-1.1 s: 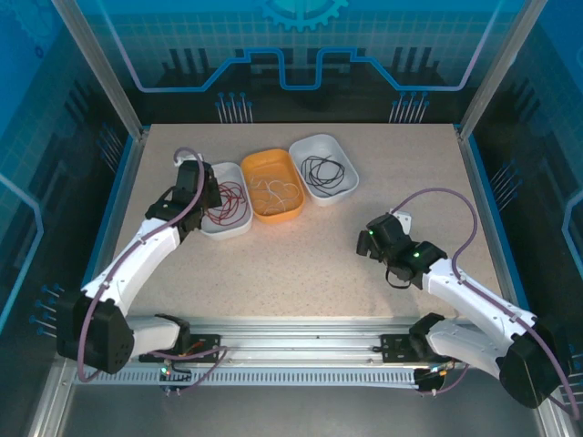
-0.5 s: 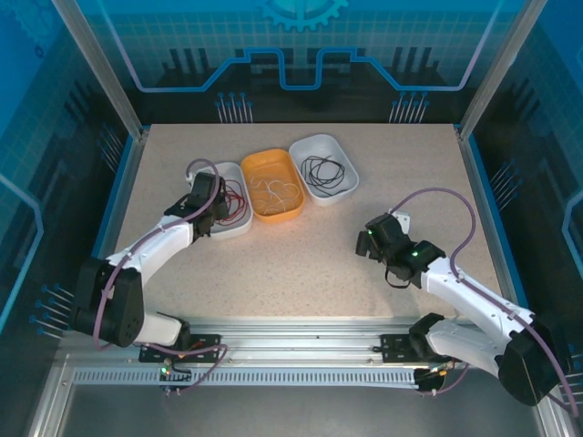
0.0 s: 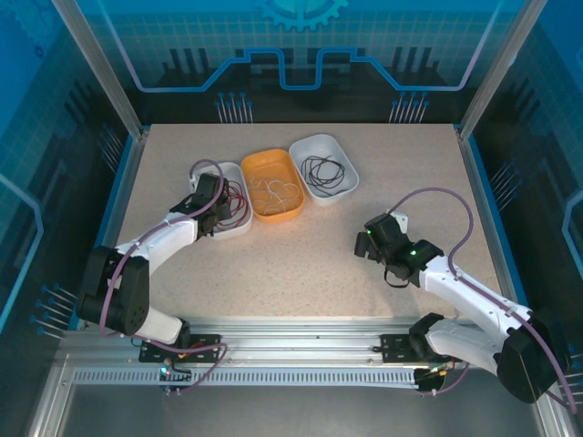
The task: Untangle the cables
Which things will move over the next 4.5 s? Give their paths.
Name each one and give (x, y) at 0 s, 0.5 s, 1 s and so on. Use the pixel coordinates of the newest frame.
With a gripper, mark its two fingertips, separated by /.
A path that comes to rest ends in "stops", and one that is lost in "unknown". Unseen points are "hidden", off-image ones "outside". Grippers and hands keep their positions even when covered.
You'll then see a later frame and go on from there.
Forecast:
robot's left gripper: (206, 208)/(219, 205) (193, 204)/(225, 197) (169, 213)/(203, 203) (163, 226)/(197, 218) (165, 220)/(196, 213) (179, 218)/(208, 214) (187, 202)/(215, 201) (192, 204)/(220, 204) stops
robot's right gripper: (366, 242)/(399, 249) (365, 241)/(399, 248) (368, 239)/(402, 245) (380, 223)/(415, 226) (392, 213)/(426, 215) (389, 217)/(422, 217) (377, 212)/(409, 208) (375, 200)/(405, 194) (374, 206)/(403, 199) (375, 205)/(404, 199)

